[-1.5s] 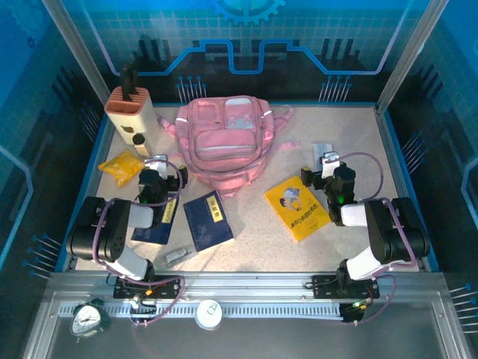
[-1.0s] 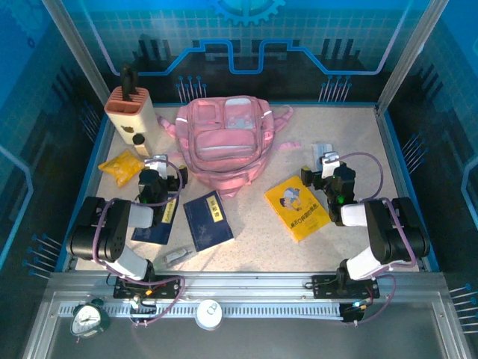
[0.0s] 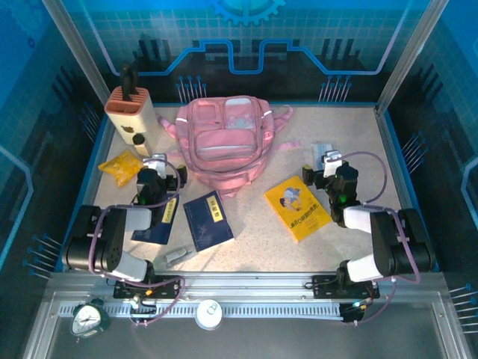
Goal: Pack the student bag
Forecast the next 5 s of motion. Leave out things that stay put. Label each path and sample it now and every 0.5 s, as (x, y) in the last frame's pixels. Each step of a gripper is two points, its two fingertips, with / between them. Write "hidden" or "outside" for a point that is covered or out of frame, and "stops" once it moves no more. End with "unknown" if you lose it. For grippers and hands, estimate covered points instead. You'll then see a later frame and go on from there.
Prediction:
pink backpack: (226, 142) (226, 142) (226, 142) (226, 142) (226, 142) (226, 142) (229, 145) (241, 152) stops
robot's left gripper: (155, 166)/(180, 166) (146, 154)/(170, 147) (156, 168)/(172, 151) (206, 184)/(226, 169) (247, 166)/(270, 160) (257, 156)/(275, 158) (268, 162)/(268, 162) (273, 181)/(273, 181) (272, 169)/(279, 179) (247, 173)/(262, 175) (243, 192)/(257, 187)
robot's right gripper: (308, 166)/(333, 162) (329, 153)/(354, 160) (310, 166)/(333, 173) (282, 186)/(305, 190) (292, 180)/(315, 187) (300, 176)/(323, 184) (300, 173)/(324, 179) (315, 167)/(339, 176) (313, 170)/(336, 178) (300, 165)/(321, 175) (284, 157)/(301, 166)

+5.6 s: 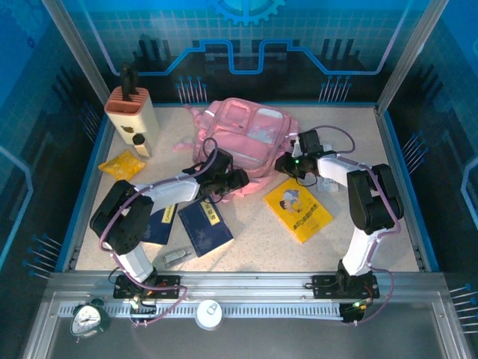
pink backpack: (243, 146) (240, 140) (239, 139) (238, 139) (241, 138) (258, 137) stops
robot's left gripper: (233, 185)/(245, 180) (205, 165)/(218, 160) (221, 174)/(235, 168) (239, 188)/(253, 184) (232, 186)/(245, 184) (214, 169)/(228, 167) (231, 179)/(245, 180) (254, 187)/(267, 191) (259, 174)/(270, 177) (264, 172)/(265, 172) (254, 172)/(255, 172)
robot's right gripper: (276, 168)/(280, 170) (246, 176)/(255, 179) (274, 156)/(289, 166) (272, 154)/(282, 160) (278, 151)/(278, 151) (279, 158)/(279, 158) (280, 161)/(280, 162) (280, 161)/(280, 161) (280, 160)/(281, 161) (281, 160)/(282, 161) (287, 159)/(287, 159)

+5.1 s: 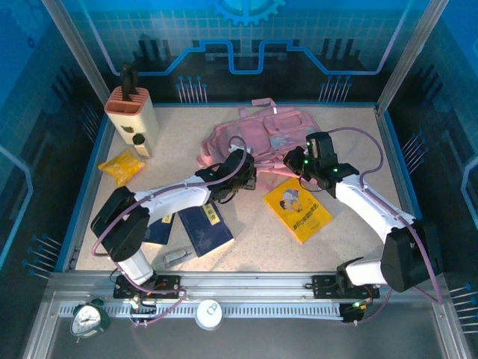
pink backpack: (259, 140) (252, 141) (249, 142) (246, 144) (245, 145) (249, 141) (252, 144) (255, 147) (254, 146) (249, 146) (249, 148)
robot's left gripper: (249, 173)/(250, 173) (249, 180)/(249, 180) (256, 183)/(256, 183) (257, 185)/(258, 185) (256, 186)/(257, 186) (236, 178)/(236, 178) (255, 184)/(255, 184) (262, 185)/(262, 185) (260, 187)/(260, 187) (237, 183)/(237, 183) (258, 189)/(258, 189)
robot's right gripper: (287, 158)/(287, 159) (286, 146)/(287, 147) (283, 151)/(294, 160) (262, 169)/(272, 179) (267, 171)/(267, 171) (281, 150)/(281, 151) (278, 148)/(289, 158) (271, 166)/(281, 177) (276, 171)/(277, 171) (280, 155)/(283, 157) (279, 166)/(294, 174)

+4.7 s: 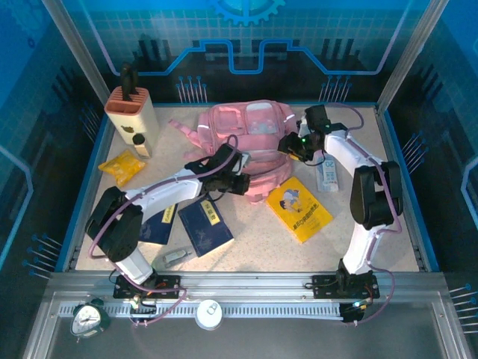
pink backpack: (247, 147) (250, 150) (250, 147) (249, 145) (249, 143) (244, 142) (238, 141) (235, 141) stops
yellow book: (298, 209) (298, 209) (298, 209) (298, 209) (298, 209) (298, 209) (298, 209) (298, 209) (298, 209) (297, 209) (288, 216)
robot's left gripper: (246, 186)/(246, 186) (258, 189)/(259, 189) (259, 189)/(259, 189) (257, 189)/(258, 189) (224, 182)/(224, 182) (204, 166)/(204, 166) (194, 150)/(194, 149) (190, 151)/(197, 149) (208, 178)/(219, 174) (232, 205)/(245, 200) (224, 214)/(237, 209)
robot's right gripper: (280, 151)/(289, 156) (272, 174)/(287, 183) (266, 174)/(282, 183) (277, 178)/(278, 178) (281, 165)/(282, 166) (279, 157)/(279, 157) (263, 159)/(263, 159) (252, 164)/(262, 166) (278, 182)/(297, 186) (282, 211)/(302, 219) (256, 229)/(277, 233)

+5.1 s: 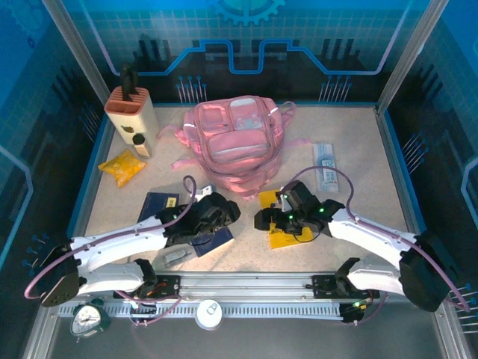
robot's left gripper: (223, 216)/(235, 210) (239, 221)/(253, 217) (243, 219)/(258, 214) (236, 217)/(251, 212) (253, 213)/(265, 210) (259, 218)/(267, 216) (259, 218)/(267, 216) (259, 218)/(267, 216) (250, 214)/(262, 210) (249, 217)/(263, 207) (260, 215)/(270, 205)
robot's right gripper: (257, 224)/(279, 228) (293, 210)/(316, 218) (281, 226)/(304, 231) (292, 226)/(311, 232) (293, 225)/(306, 230) (291, 228)/(301, 232) (292, 225)/(300, 228) (296, 225)/(297, 226) (295, 220)/(295, 220) (292, 211)/(293, 211) (292, 210)/(292, 210)

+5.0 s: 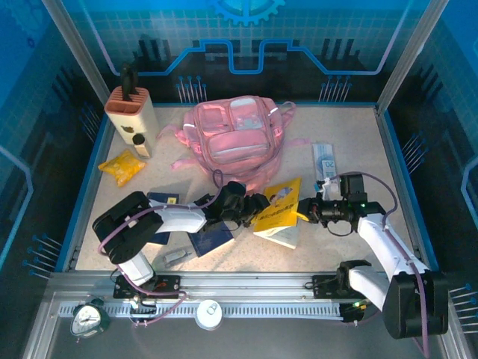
yellow book: (279, 212) (282, 212) (284, 201) (286, 183) (287, 161) (282, 152) (275, 154) (282, 160) (292, 167) (296, 171) (297, 174)
robot's left gripper: (260, 215)/(270, 205) (261, 212)/(264, 209) (270, 197)/(272, 196) (267, 172)/(268, 171) (269, 154)/(270, 153) (261, 152)/(262, 151) (252, 157)/(253, 156) (239, 163)/(250, 161) (238, 162)/(254, 170) (240, 157)/(254, 170) (235, 152)/(248, 162)
robot's right gripper: (292, 210)/(292, 210) (297, 216)/(297, 216) (299, 207)/(309, 217) (295, 181)/(305, 196) (290, 169)/(295, 185) (290, 167)/(293, 181) (291, 172)/(292, 176) (294, 169)/(295, 170) (304, 178)/(305, 179) (307, 181)/(308, 182) (307, 185)/(309, 186)

